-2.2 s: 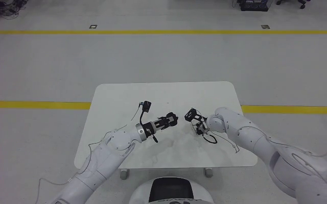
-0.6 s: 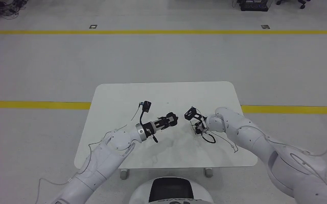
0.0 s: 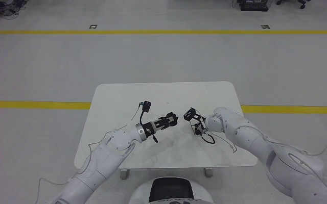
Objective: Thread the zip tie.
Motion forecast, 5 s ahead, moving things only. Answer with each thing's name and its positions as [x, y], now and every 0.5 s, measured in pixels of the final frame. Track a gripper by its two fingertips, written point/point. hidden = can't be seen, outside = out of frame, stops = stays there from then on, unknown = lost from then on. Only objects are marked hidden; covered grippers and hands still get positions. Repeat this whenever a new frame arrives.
robot's right gripper: [193, 133]/[197, 129] [194, 131]/[196, 130] [193, 131]/[196, 128] [192, 131]/[196, 128] [191, 131]/[195, 128] [193, 130]/[193, 130] [193, 129]/[194, 129] [195, 129]/[196, 129] [196, 127]/[196, 127] [194, 130]/[194, 130] [193, 133]/[193, 133]

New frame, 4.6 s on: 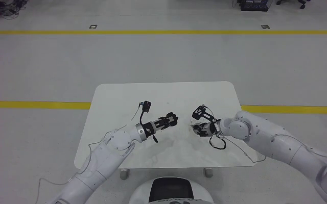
black zip tie: [193, 126] [191, 127] [193, 130] [196, 132] [193, 129] [193, 127] [196, 124] [195, 125] [194, 127] [193, 129] [192, 129]
small black tie mount: [177, 118] [177, 118] [177, 118] [177, 118] [177, 118] [179, 120] [180, 123] [182, 124] [184, 125] [186, 126] [186, 126]
robot's left gripper: [176, 117]/[176, 117] [176, 117]/[176, 117] [176, 117]/[176, 117] [176, 117]/[176, 117] [176, 117]/[176, 117] [179, 119]/[179, 119] [178, 122]/[178, 122] [180, 121]/[180, 121] [184, 123]/[184, 123] stops
robot's right gripper: [193, 131]/[193, 131] [193, 133]/[193, 133] [194, 137]/[194, 137] [195, 136]/[195, 136] [193, 134]/[193, 134] [192, 134]/[192, 134] [196, 126]/[196, 126] [196, 125]/[196, 126] [194, 127]/[194, 128] [193, 130]/[193, 130] [192, 130]/[192, 131]

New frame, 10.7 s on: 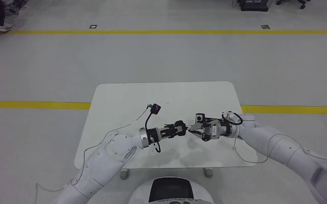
black zip tie: [192, 130] [192, 130] [192, 130] [191, 129] [192, 129] [191, 128] [190, 125] [188, 122] [186, 120] [186, 120] [182, 119]
robot's left gripper: [186, 126]/[186, 126] [186, 126]/[186, 126] [186, 126]/[186, 126] [186, 126]/[186, 126] [186, 126]/[186, 126] [186, 126]/[186, 126] [184, 124]/[184, 124] [183, 122]/[183, 122] [181, 121]/[181, 120] [183, 123]/[183, 123] [181, 122]/[181, 122]
robot's right gripper: [189, 130]/[189, 131] [189, 130]/[189, 130] [189, 130]/[189, 131] [190, 118]/[189, 142] [200, 107]/[197, 143] [203, 105]/[196, 139] [206, 108]/[196, 130] [205, 106]/[195, 123] [197, 115]/[203, 115] [194, 117]/[202, 113] [191, 117]/[199, 112]

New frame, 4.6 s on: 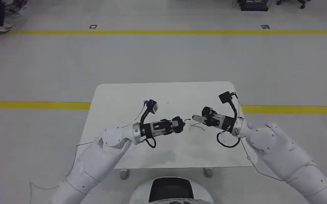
black zip tie: [186, 120] [181, 119] [181, 119] [181, 119] [184, 120] [182, 118] [178, 113] [172, 108] stops
small black tie mount: [184, 124] [182, 123] [182, 123] [182, 123] [184, 124] [183, 122] [181, 118] [177, 114] [175, 115] stops
robot's left gripper: [183, 123]/[183, 123] [181, 122]/[181, 122] [180, 122]/[180, 122] [181, 122]/[181, 122] [183, 123]/[183, 123] [181, 122]/[181, 122] [181, 120]/[181, 120] [172, 112]/[172, 112] [171, 113]/[170, 112] [172, 114]/[172, 114] [174, 113]/[173, 113]
robot's right gripper: [193, 118]/[203, 112] [191, 118]/[199, 113] [196, 123]/[199, 122] [198, 128]/[197, 126] [192, 127]/[195, 119] [183, 124]/[191, 113] [187, 123]/[193, 112] [191, 122]/[198, 110] [185, 121]/[199, 106] [183, 123]/[198, 106] [181, 126]/[196, 107]

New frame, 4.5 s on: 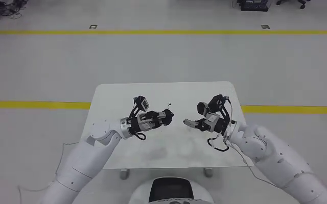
black zip tie: [169, 107] [170, 107] [171, 107] [172, 107] [172, 108] [174, 110] [177, 115] [179, 118] [179, 120] stops
small black tie mount: [173, 115] [174, 115] [175, 115] [175, 115] [175, 116] [177, 118] [179, 123] stops
robot's left gripper: [172, 114]/[172, 114] [174, 113]/[173, 113] [174, 114]/[174, 114] [174, 115]/[174, 115] [174, 115]/[174, 115] [175, 117]/[175, 117] [177, 122]/[177, 122] stops
robot's right gripper: [183, 123]/[198, 106] [181, 126]/[196, 107] [179, 137]/[192, 112] [181, 143]/[191, 115] [179, 143]/[189, 115] [180, 141]/[190, 112] [177, 134]/[183, 117] [177, 130]/[180, 122] [178, 128]/[179, 126] stops

